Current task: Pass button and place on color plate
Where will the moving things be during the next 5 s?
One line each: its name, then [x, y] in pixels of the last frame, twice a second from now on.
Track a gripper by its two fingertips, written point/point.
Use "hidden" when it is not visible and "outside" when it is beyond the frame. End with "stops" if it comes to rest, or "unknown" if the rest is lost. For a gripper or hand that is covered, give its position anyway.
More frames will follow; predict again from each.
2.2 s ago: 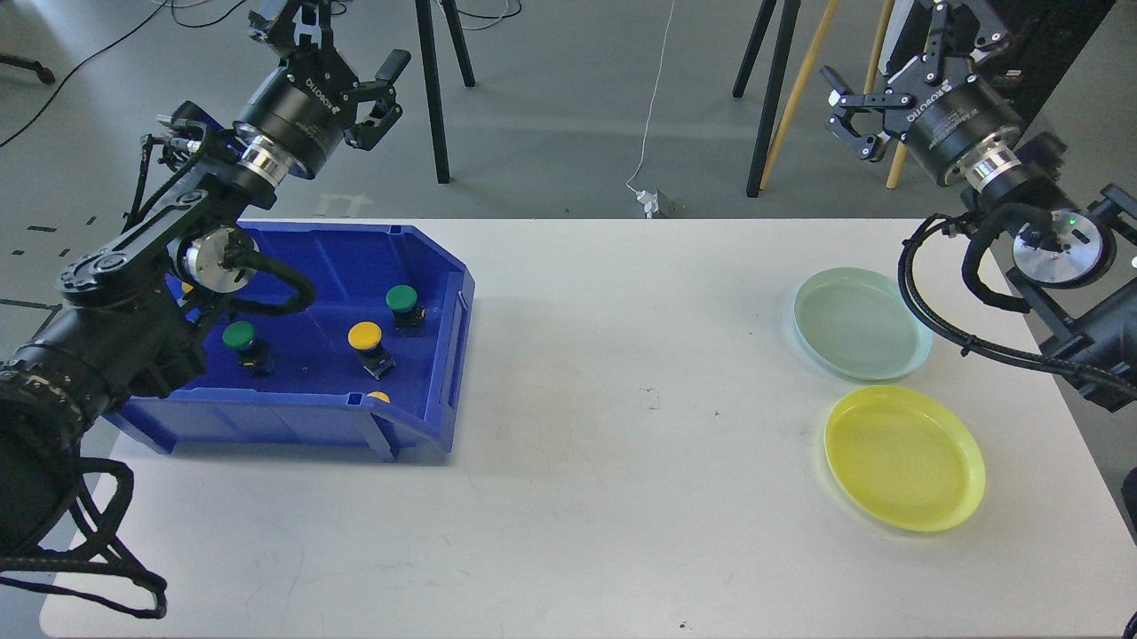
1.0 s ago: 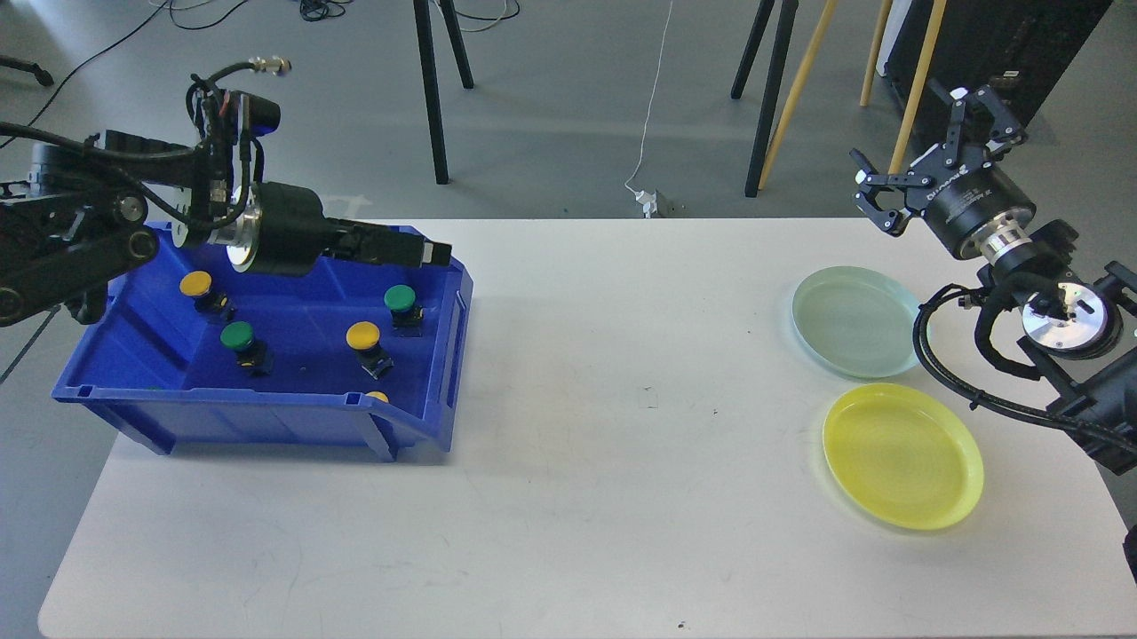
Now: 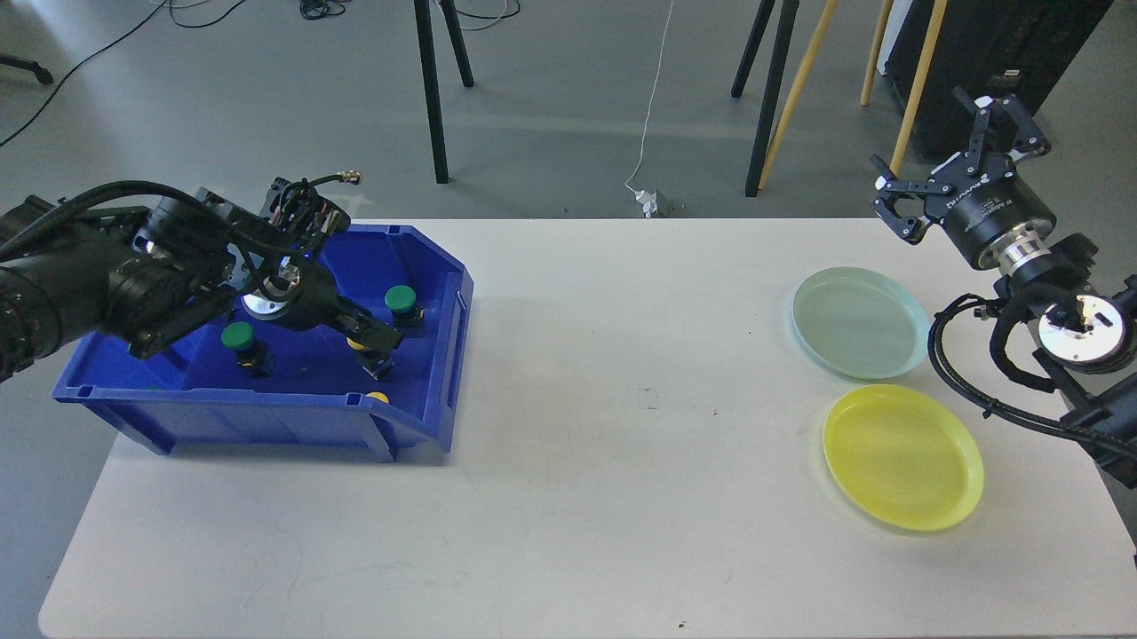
yellow push button: [370, 350] [370, 350] [362, 337] [513, 228] [684, 175] [707, 179] [694, 175] [703, 165] [813, 252] [912, 366] [917, 412]
robot's left gripper: [386, 339]/[334, 309] [380, 340]/[359, 326] [356, 321]/[354, 319] [467, 210]/[464, 210] [679, 178]/[678, 181] [670, 173]/[669, 176] [662, 169]/[661, 173] [657, 156]/[653, 174] [622, 84]/[622, 158] [440, 119]/[410, 152] [279, 288]/[220, 259]
robot's right gripper: [955, 92]/[879, 153] [959, 105]/[883, 165] [960, 117]/[885, 175] [967, 125]/[892, 184] [903, 99]/[848, 175] [779, 135]/[736, 204] [718, 139]/[685, 198] [689, 162]/[689, 163] [796, 166]/[796, 167] [936, 438]/[917, 443] [976, 427]/[893, 446]

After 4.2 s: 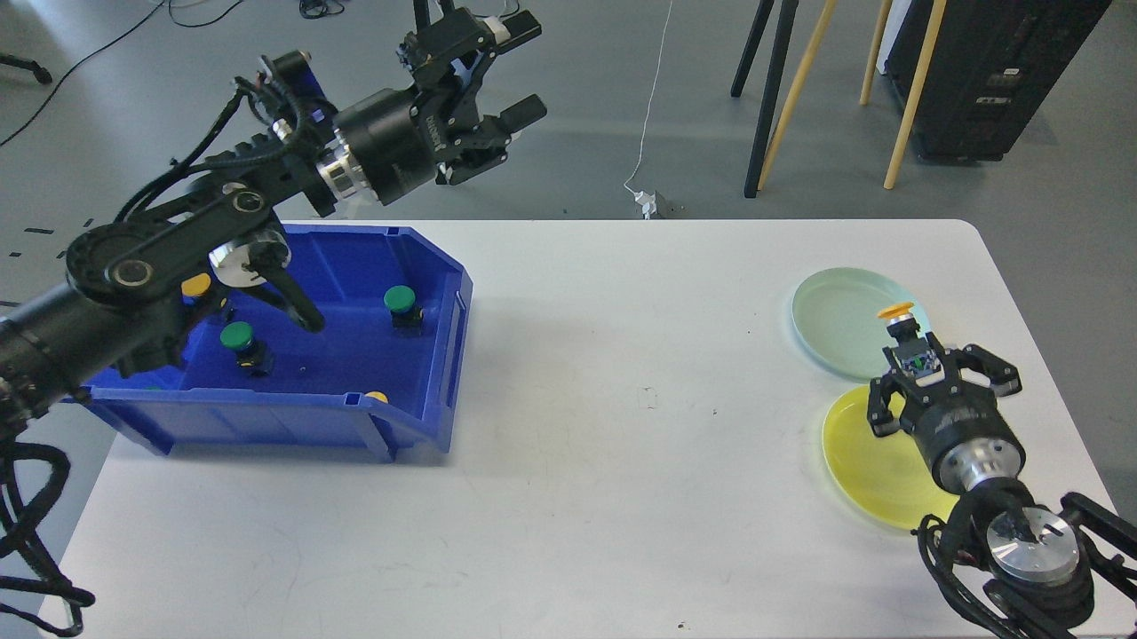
yellow push button: [910, 343] [915, 389] [920, 435] [924, 469] stops
green push button: [247, 348] [247, 348] [247, 348] [247, 348] [255, 334] [264, 319] [292, 300] [511, 236] [681, 186] [667, 182] [668, 181]
robot's left gripper: [535, 43]/[541, 118] [351, 247]/[297, 227] [267, 311]/[207, 281] [269, 345]/[211, 316] [257, 351]/[213, 332] [238, 342]/[238, 342] [270, 290]/[270, 290] [571, 168]/[571, 168] [650, 193]/[650, 193] [638, 188]/[638, 188] [642, 182]/[631, 199]
robot's right gripper: [903, 323]/[903, 323] [971, 446]/[889, 467] [1056, 350]/[959, 358] [1081, 339]/[980, 346] [1079, 349]/[978, 355] [1077, 360]/[976, 366] [1093, 325]/[989, 345] [988, 72]/[906, 147] [713, 114]/[678, 192] [664, 155]/[660, 166] [672, 161]/[672, 161]

